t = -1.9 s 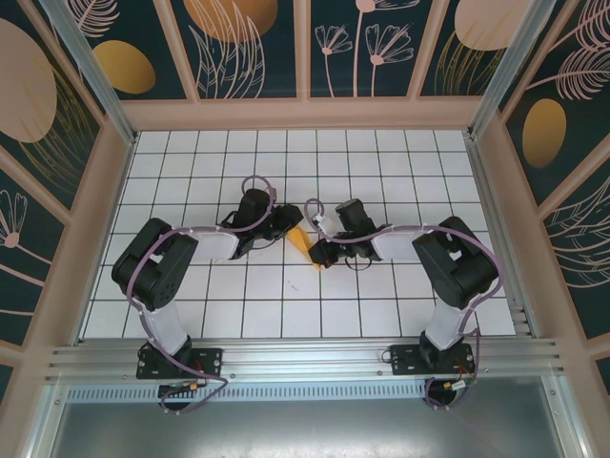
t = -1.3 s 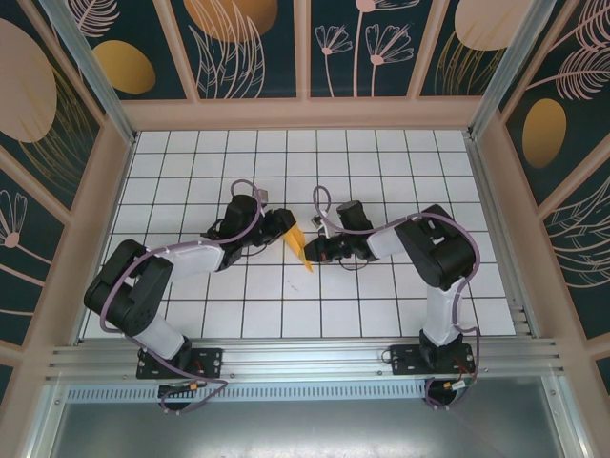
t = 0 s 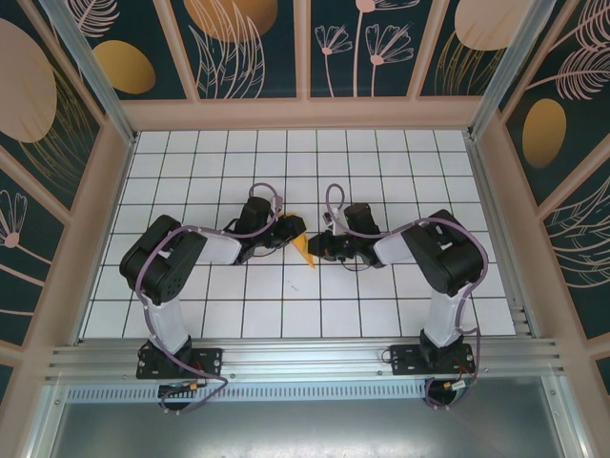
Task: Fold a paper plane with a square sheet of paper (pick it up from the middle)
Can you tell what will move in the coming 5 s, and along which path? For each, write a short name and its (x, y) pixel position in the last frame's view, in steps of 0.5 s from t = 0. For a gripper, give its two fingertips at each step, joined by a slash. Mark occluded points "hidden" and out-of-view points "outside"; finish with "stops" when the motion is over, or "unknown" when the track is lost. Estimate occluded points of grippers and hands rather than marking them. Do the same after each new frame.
robot's right gripper: (305, 249)/(307, 250) (308, 251)/(308, 251) (307, 251)/(308, 251) (309, 251)/(309, 251) (309, 250)/(310, 250) (311, 245)/(313, 246) (303, 251)/(304, 251) (313, 252)/(313, 252) (315, 252)/(315, 252) (318, 255)/(319, 255) (313, 248)/(314, 248)

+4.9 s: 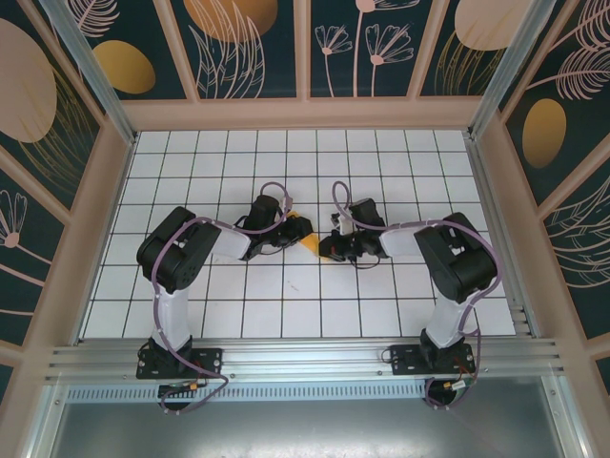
robot's left gripper: (308, 232)/(313, 229) (309, 231)/(314, 228) (309, 229)/(313, 226) (302, 232)/(307, 229) (297, 227)/(302, 224) (287, 220)/(293, 217) (275, 215)/(282, 210) (300, 220)/(305, 217) (303, 231)/(307, 228) stops

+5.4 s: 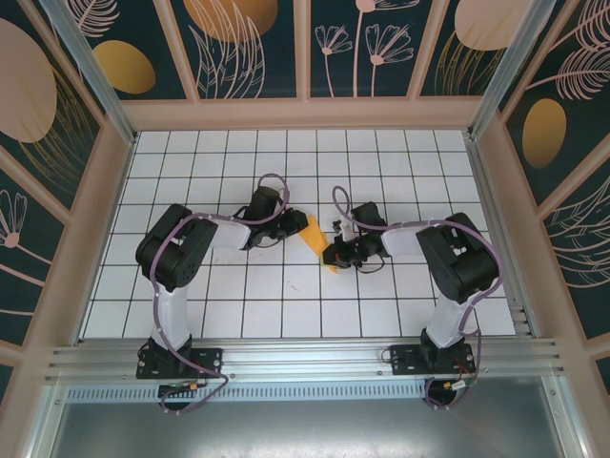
orange paper plane: (315, 239) (315, 238) (316, 238) (318, 238) (318, 239) (314, 243) (310, 237) (315, 231) (321, 224) stops
robot's left gripper: (302, 224)/(306, 222) (285, 207)/(290, 205) (273, 202)/(280, 198) (291, 232)/(299, 227) (295, 234)/(302, 229) (293, 237)/(299, 232) (274, 234)/(282, 228) (266, 236)/(275, 229) stops
robot's right gripper: (322, 263)/(322, 263) (323, 264)/(324, 264) (325, 234)/(332, 235) (334, 237)/(343, 239) (323, 241)/(333, 241) (320, 254)/(326, 253) (318, 247)/(319, 246) (329, 235)/(334, 235) (323, 237)/(330, 236) (322, 236)/(326, 235) (322, 235)/(330, 233)

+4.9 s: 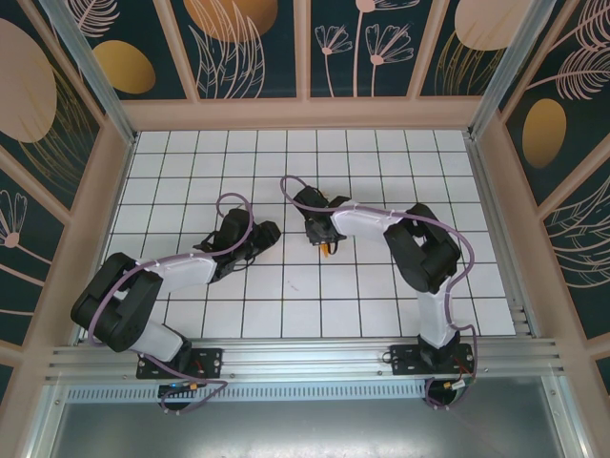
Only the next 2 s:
robot's left gripper: (267, 237)/(277, 231) (268, 234)/(278, 228) (257, 220)/(268, 214) (167, 221)/(201, 207) (157, 227)/(191, 219)
robot's right gripper: (321, 235)/(328, 234) (319, 224)/(330, 222) (329, 193)/(343, 192) (424, 203)/(457, 216) (414, 207)/(445, 215)

